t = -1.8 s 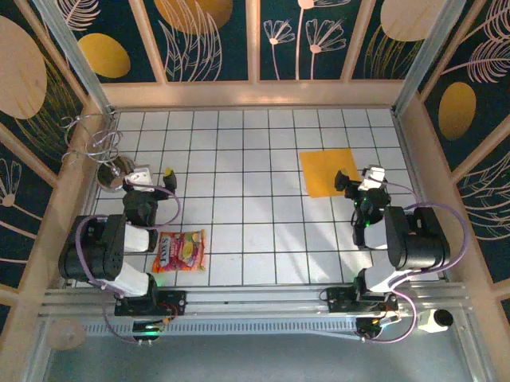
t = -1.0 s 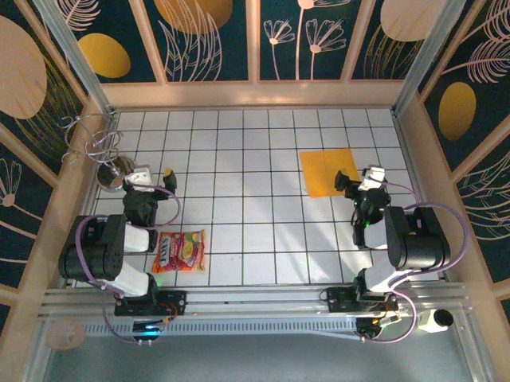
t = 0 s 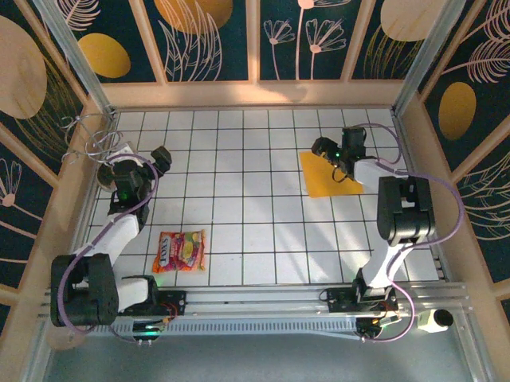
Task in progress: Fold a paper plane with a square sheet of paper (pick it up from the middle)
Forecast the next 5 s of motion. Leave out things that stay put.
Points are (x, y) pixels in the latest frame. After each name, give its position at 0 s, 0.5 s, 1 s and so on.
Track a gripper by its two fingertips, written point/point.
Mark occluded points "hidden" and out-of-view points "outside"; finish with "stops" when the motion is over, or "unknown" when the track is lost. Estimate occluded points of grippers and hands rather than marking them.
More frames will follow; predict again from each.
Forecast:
orange square paper sheet: (331, 172) (331, 172) (295, 185) (267, 196) (267, 196) (261, 196) (255, 197) (252, 197) (251, 197) (246, 195) (245, 195)
robot's left gripper: (137, 161)/(160, 148) (159, 164)/(176, 153) (167, 168)/(182, 157) (188, 173)/(201, 162) (210, 184)/(222, 174) (217, 191)/(229, 181) (223, 193)/(235, 185) (232, 197)/(248, 189) stops
robot's right gripper: (317, 146)/(336, 157) (323, 155)/(341, 167) (309, 163)/(327, 176) (265, 174)/(281, 183) (273, 182)/(286, 183) (269, 186)/(282, 190) (263, 180)/(275, 186) (262, 190)/(273, 195) (261, 191)/(271, 196) (256, 191)/(264, 196) (251, 193)/(256, 197)

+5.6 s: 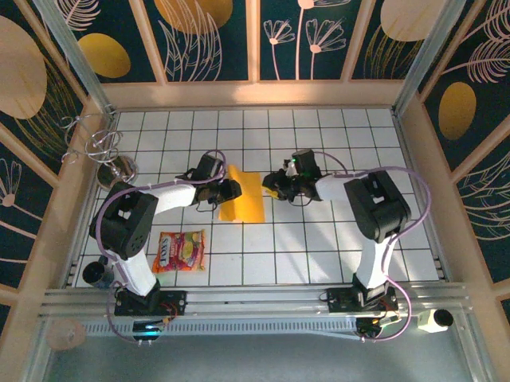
orange square paper sheet: (243, 196) (248, 171) (263, 161) (264, 162) (263, 165) (272, 163) (283, 159) (294, 156) (278, 166) (262, 175) (256, 178)
robot's left gripper: (230, 196)/(239, 193) (244, 170)/(249, 168) (257, 155)/(259, 153) (251, 159)/(254, 156) (248, 168)/(252, 164) (239, 176)/(252, 167) (235, 153)/(253, 147) (238, 150)/(257, 145) (214, 163)/(235, 155) (208, 169)/(228, 161) (216, 177)/(232, 167)
robot's right gripper: (261, 185)/(266, 190) (275, 164)/(283, 171) (272, 156)/(278, 164) (272, 159)/(274, 163) (275, 164)/(275, 164) (282, 154)/(282, 154) (286, 145)/(287, 145) (300, 145)/(300, 145) (256, 167)/(257, 167) (244, 176)/(244, 176) (247, 173)/(247, 173)

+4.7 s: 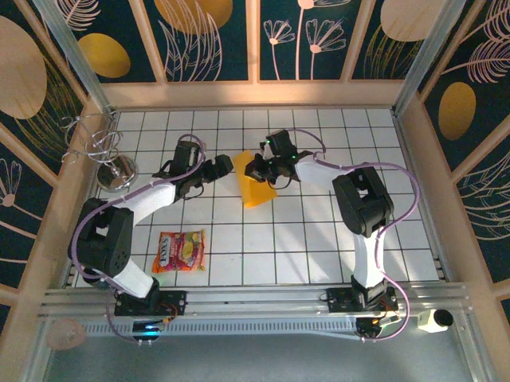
robot's left gripper: (210, 173)/(229, 164) (221, 179)/(235, 169) (234, 183)/(246, 174) (242, 176)/(253, 170) (244, 176)/(254, 171) (243, 177)/(252, 173) stops
robot's right gripper: (244, 174)/(245, 175) (251, 169)/(251, 169) (258, 170)/(258, 170) (263, 174)/(263, 174) (264, 171)/(264, 171) (264, 173)/(264, 173) (268, 167)/(273, 171) (279, 170)/(283, 173) (307, 162)/(310, 165) (307, 161)/(310, 164) (292, 161)/(295, 163)

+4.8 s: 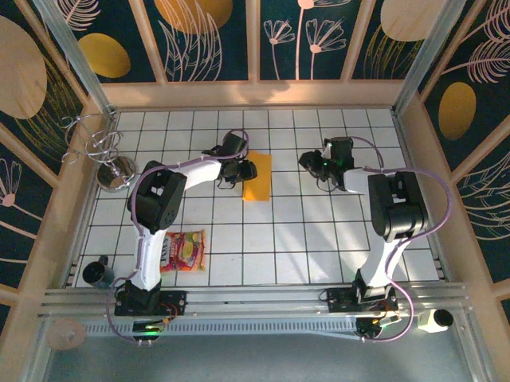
robot's left gripper: (242, 179)/(251, 176) (242, 179)/(251, 176) (242, 179)/(251, 176) (242, 177)/(252, 175) (229, 170)/(244, 166) (226, 170)/(238, 165) (246, 175)/(252, 172) (257, 172)/(262, 170) (255, 175)/(259, 174) (252, 179)/(256, 178) (230, 179)/(234, 177)
robot's right gripper: (299, 160)/(302, 163) (273, 167)/(275, 168) (264, 173)/(265, 174) (265, 175)/(266, 176) stops

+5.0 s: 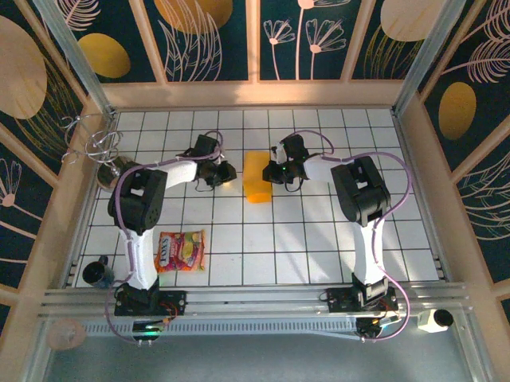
robot's left gripper: (231, 179)/(235, 177) (247, 172)/(251, 170) (248, 175)/(251, 174) (234, 166)/(237, 164) (250, 169)/(253, 168) (234, 162)/(237, 161) (248, 157)/(252, 155) (238, 156)/(242, 155) (240, 164)/(244, 162) (249, 184)/(250, 183) (247, 190)/(249, 189)

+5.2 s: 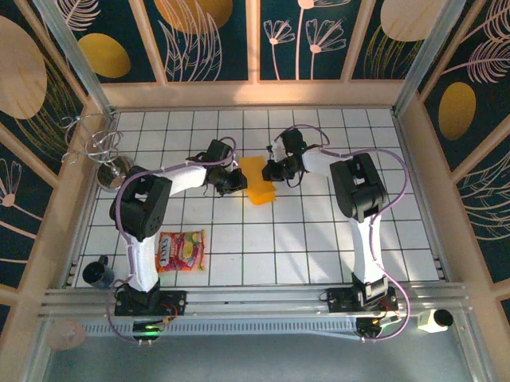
robot's left gripper: (244, 188)/(246, 187) (257, 186)/(259, 185) (245, 199)/(248, 198) (255, 188)/(257, 188) (250, 204)/(252, 203) (245, 196)/(247, 195) (255, 174)/(258, 172) (254, 185)/(257, 184) (253, 190)/(255, 190) (245, 200)/(247, 200) (240, 198)/(244, 198)

